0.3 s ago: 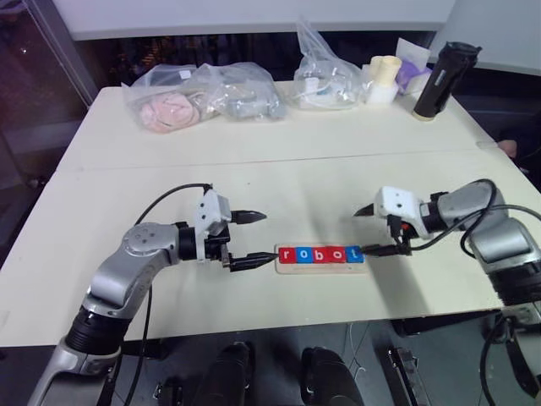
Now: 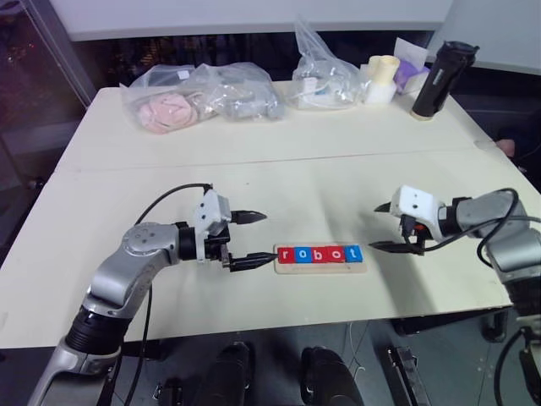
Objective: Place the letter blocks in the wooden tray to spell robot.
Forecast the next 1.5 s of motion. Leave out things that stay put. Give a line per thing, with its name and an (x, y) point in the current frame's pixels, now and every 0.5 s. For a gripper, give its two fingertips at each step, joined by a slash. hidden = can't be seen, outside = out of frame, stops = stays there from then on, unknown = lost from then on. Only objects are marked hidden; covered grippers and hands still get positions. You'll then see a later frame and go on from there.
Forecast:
right gripper: (374, 211)/(368, 244) (370, 215)/(364, 249) (363, 217)/(359, 252) (358, 219)/(354, 254)

